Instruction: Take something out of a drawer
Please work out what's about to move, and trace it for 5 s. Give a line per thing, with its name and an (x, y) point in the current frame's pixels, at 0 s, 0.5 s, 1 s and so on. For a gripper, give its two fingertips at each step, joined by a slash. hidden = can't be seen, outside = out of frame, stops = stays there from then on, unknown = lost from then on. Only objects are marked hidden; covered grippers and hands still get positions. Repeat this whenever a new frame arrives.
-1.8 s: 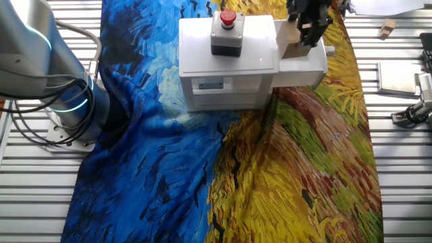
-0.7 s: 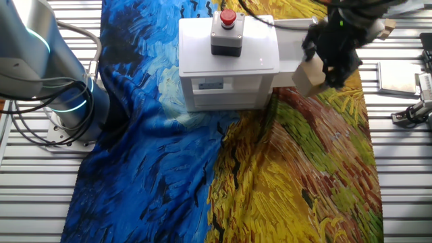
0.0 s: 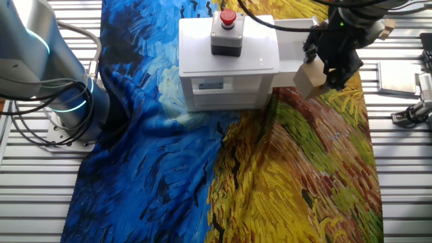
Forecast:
wooden block: (312, 80) (311, 87) (311, 101) (310, 116) (310, 124) (311, 131) (311, 138) (309, 139) (308, 140) (307, 147) (306, 152)
gripper: (307, 67)/(322, 86) (308, 68)/(319, 89) (308, 93)/(320, 114) (306, 109)/(319, 130) (307, 109)/(319, 130) (310, 117)/(319, 138) (308, 127)/(318, 148) (306, 128)/(316, 149) (305, 129)/(316, 149) (305, 136)/(314, 157) (303, 143)/(311, 163)

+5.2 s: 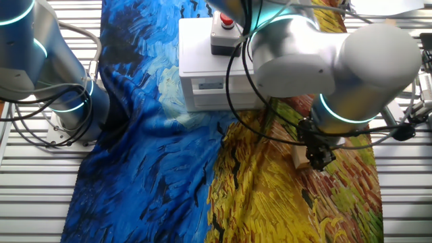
gripper: (302, 144)/(311, 163) (302, 145)/(311, 164) (302, 145)/(311, 164) (301, 145)/(311, 164) (301, 145)/(311, 164) (301, 145)/(311, 164) (303, 142)/(314, 163) (303, 123)/(320, 151) (304, 122)/(318, 143) (310, 132)/(311, 134) (310, 132)/(310, 133)

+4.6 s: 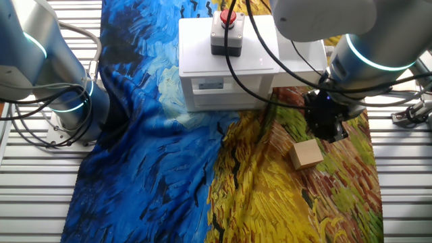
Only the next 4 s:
gripper: (310, 132)/(310, 133) (310, 132)/(310, 133) (310, 132)/(310, 133) (310, 132)/(310, 133) (310, 133)/(310, 133) (310, 135)/(310, 135) (316, 140)/(316, 140) (327, 150)/(327, 150) (331, 150)/(331, 150)

